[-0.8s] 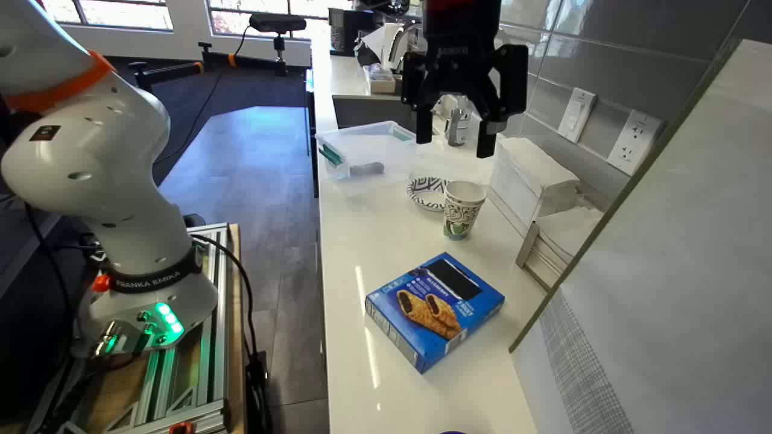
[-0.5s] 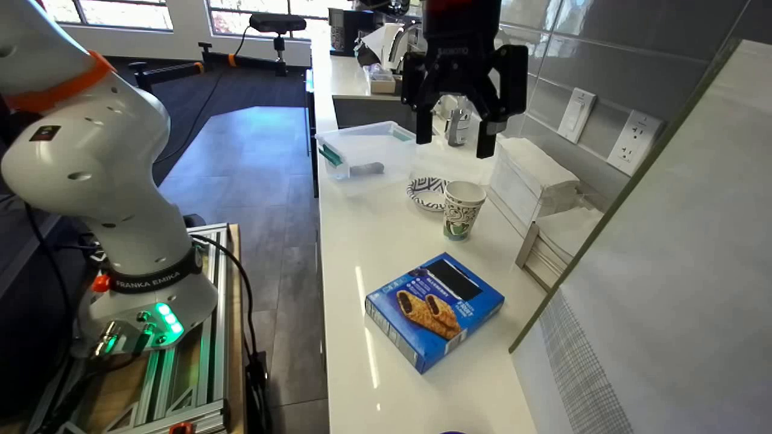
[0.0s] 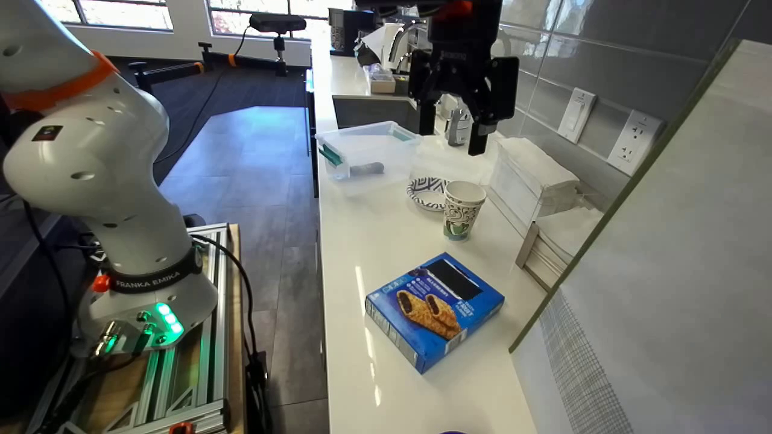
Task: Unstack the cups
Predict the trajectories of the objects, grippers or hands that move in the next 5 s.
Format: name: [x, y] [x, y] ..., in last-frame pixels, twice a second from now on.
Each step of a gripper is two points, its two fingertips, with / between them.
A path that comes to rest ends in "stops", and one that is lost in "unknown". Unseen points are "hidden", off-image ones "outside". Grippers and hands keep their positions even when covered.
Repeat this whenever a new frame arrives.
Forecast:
patterned paper cup: [462, 209] [462, 209] [462, 209] [462, 209] [462, 209] [461, 209] [460, 211] [464, 199] [467, 180] [470, 162] [470, 158]
gripper: [475, 155]/[428, 137] [466, 176]/[445, 149] [481, 201]/[471, 175] [475, 201]/[470, 188] [473, 204]/[469, 195] [470, 209]/[466, 202] [469, 206]/[469, 205] [475, 191]/[474, 190] [478, 177]/[477, 176] [479, 152]/[478, 151] [480, 142]/[480, 141]

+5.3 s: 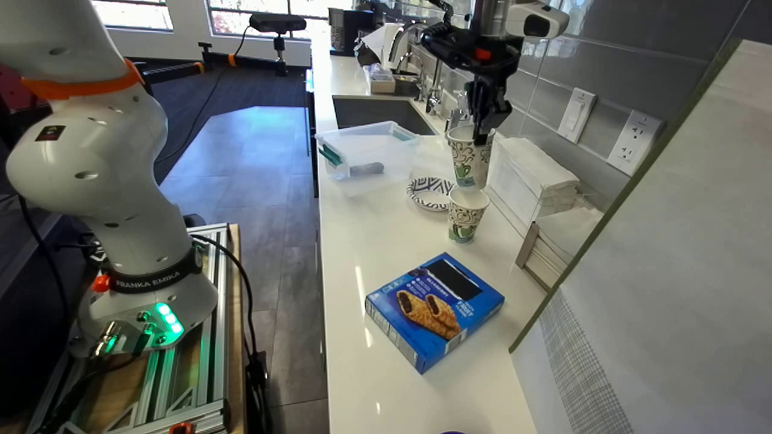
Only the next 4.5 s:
patterned paper cup: [470, 158] [476, 158] [486, 153] [501, 180] [501, 219] [498, 240] [500, 249] stops
gripper: [480, 145]/[480, 145] [482, 145]/[481, 145] [492, 138]/[491, 138] [504, 170]/[503, 169] [504, 221]/[504, 219] [500, 243]/[500, 241] [503, 255]/[502, 238] [507, 243]/[494, 208] [509, 199]/[487, 183] [428, 135]/[421, 126]

